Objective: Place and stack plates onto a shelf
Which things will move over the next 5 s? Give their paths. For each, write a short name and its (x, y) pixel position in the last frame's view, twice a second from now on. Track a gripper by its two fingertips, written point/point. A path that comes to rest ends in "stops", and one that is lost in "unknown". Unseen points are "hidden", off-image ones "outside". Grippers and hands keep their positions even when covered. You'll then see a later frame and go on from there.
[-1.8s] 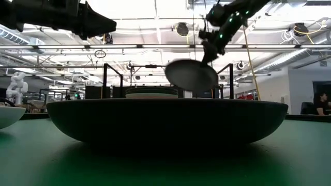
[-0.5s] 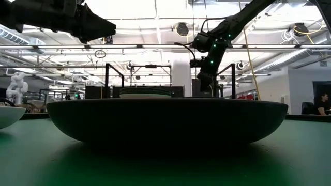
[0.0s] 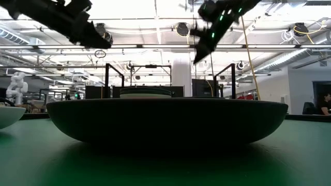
tan plate: hidden hidden hidden hidden (55, 109) (96, 52) (154, 44) (175, 63) (195, 81) (197, 87) (198, 92)
robot's left gripper: (109, 47)/(112, 45) (87, 77)/(91, 79) (80, 105)/(82, 109) (76, 114)/(78, 118) (72, 112)/(72, 112) (107, 48)/(107, 48) (156, 40)/(156, 40) (185, 69)/(185, 69) (190, 82)/(189, 82) (193, 76)/(193, 80) (184, 46)/(185, 48)
robot's right gripper: (195, 63)/(196, 62) (194, 23)/(195, 24) (199, 25)/(199, 26) (199, 25)/(199, 26) (199, 26)/(199, 27) (199, 28)/(199, 29) (222, 2)/(221, 4) outside outside outside outside/(234, 1)

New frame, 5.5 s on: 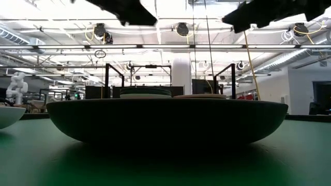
black plate: (167, 122) (167, 122) (167, 122) (167, 122) (164, 122) (173, 48) (186, 40) (189, 74) (195, 87) (198, 92) (198, 94)
robot's left gripper: (156, 24)/(158, 22) (122, 17)/(123, 12) (118, 31)/(119, 26) (119, 26)/(120, 21) (120, 24)/(121, 19) (120, 24)/(121, 18) (120, 20)/(121, 14) (120, 19)/(120, 13) (120, 19)/(120, 13) (119, 22)/(120, 16) (96, 51)/(94, 43)
robot's right gripper: (225, 18)/(222, 20) (232, 72)/(225, 73) (260, 112)/(242, 105) (261, 107)/(232, 88) (248, 138)/(223, 117) (215, 91)/(215, 90) (196, 58)/(196, 58) (201, 83)/(201, 83) (206, 88)/(205, 85) (201, 65)/(200, 60) (212, 5)/(209, 8)

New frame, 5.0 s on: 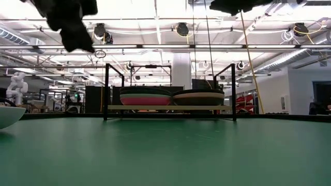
pale grey-green plate: (7, 117) (7, 117) (7, 117) (37, 73) (67, 28) (123, 40) (180, 52) (191, 70) (196, 87) (199, 92) (199, 91)
robot's left gripper: (96, 51)/(94, 43) (31, 94)/(22, 83) (16, 120)/(2, 112) (1, 122)/outside (106, 66)/(106, 65) (160, 38)/(160, 37) (172, 51)/(172, 51) (173, 75)/(173, 75) (176, 75)/(177, 74) (174, 68)/(178, 66) (170, 72)/(174, 70)
robot's right gripper: (212, 5)/(209, 8) outside/(212, 1) outside/(212, 2) (215, 1)/(212, 4) (215, 1)/(212, 4) (215, 0)/(212, 4) outside/(212, 2) outside outside outside/(212, 2) outside/(212, 1)

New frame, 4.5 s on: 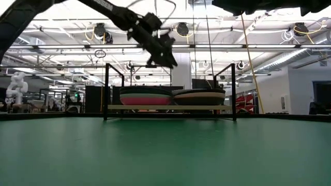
robot's left gripper: (174, 68)/(178, 66) (170, 72)/(174, 70) (176, 57)/(178, 56) (163, 24)/(163, 24) outside (82, 4)/(82, 4) (75, 7)/(75, 7) (80, 21)/(80, 21) stops
robot's right gripper: outside/(212, 2) outside/(212, 1) (218, 7)/(216, 9) outside (259, 1)/(259, 2) (261, 13)/(261, 13) (258, 18)/(258, 18) (259, 22)/(259, 22) (261, 18)/(261, 18) stops

